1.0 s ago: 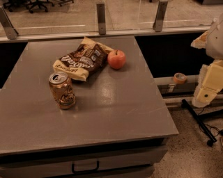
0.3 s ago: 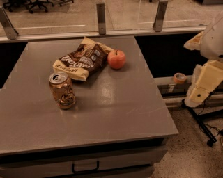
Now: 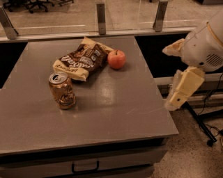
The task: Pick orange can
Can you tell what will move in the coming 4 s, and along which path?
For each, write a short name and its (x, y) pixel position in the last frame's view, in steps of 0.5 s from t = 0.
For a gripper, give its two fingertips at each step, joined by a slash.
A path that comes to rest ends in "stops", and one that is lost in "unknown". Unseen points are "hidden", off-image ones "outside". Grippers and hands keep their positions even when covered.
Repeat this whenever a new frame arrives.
orange soda can: (62, 91) (62, 91) (62, 91) (62, 91) (62, 91) (62, 91) (62, 91) (58, 85) (52, 73)
robot gripper: (168, 108)/(163, 51) (127, 118)/(120, 54) (110, 123)/(100, 54) (102, 123)/(95, 55) (87, 121)/(87, 59) (71, 119)/(79, 64) (58, 111)/(66, 70) (50, 98)/(58, 70) (46, 84)/(54, 63)

